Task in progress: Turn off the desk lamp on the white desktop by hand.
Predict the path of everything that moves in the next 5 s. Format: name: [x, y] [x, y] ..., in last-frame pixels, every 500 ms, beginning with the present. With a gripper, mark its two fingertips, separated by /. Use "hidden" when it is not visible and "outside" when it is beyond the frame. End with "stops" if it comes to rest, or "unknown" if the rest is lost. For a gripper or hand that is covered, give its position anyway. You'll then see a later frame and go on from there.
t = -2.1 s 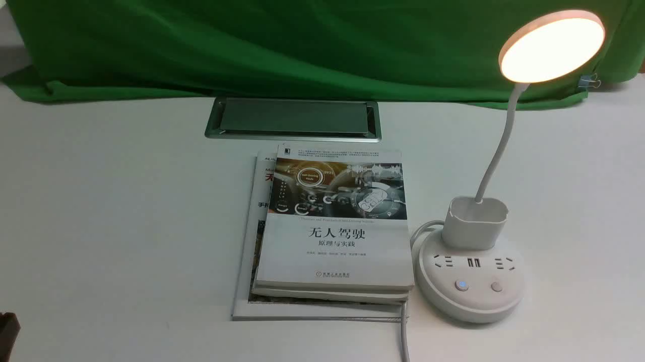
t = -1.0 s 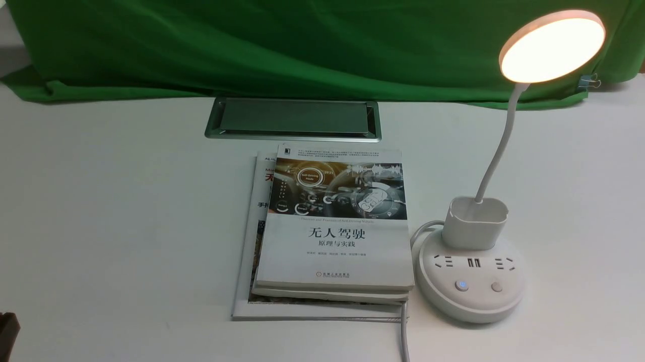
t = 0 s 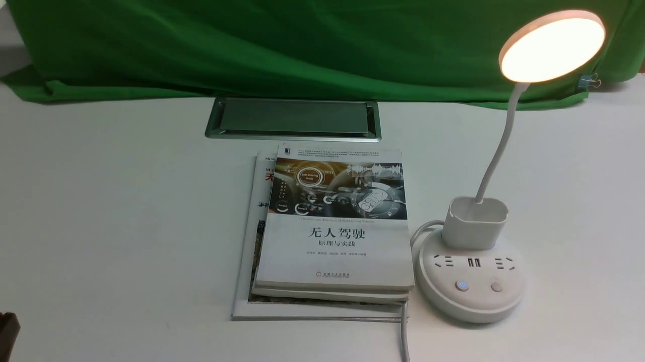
robot's right gripper: outside [519, 293]/[523, 292] [500, 279]/[504, 278] [501, 285]/[504, 284] [496, 290]/[499, 289] [496, 284]/[498, 284] [499, 269]/[502, 269] [522, 249]/[525, 248] [503, 275]/[505, 274] [493, 285]/[496, 284] [505, 251]/[508, 250]

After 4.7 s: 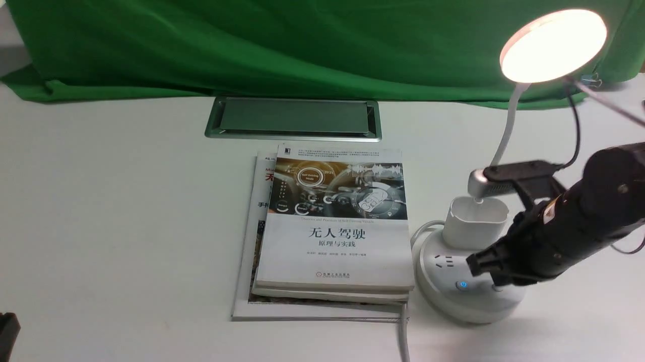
robot's right gripper: [497, 276]/[499, 275] [500, 263]/[502, 262] [494, 271]/[496, 270] [544, 251]/[547, 251] [635, 276]/[639, 275] outside outside outside stops

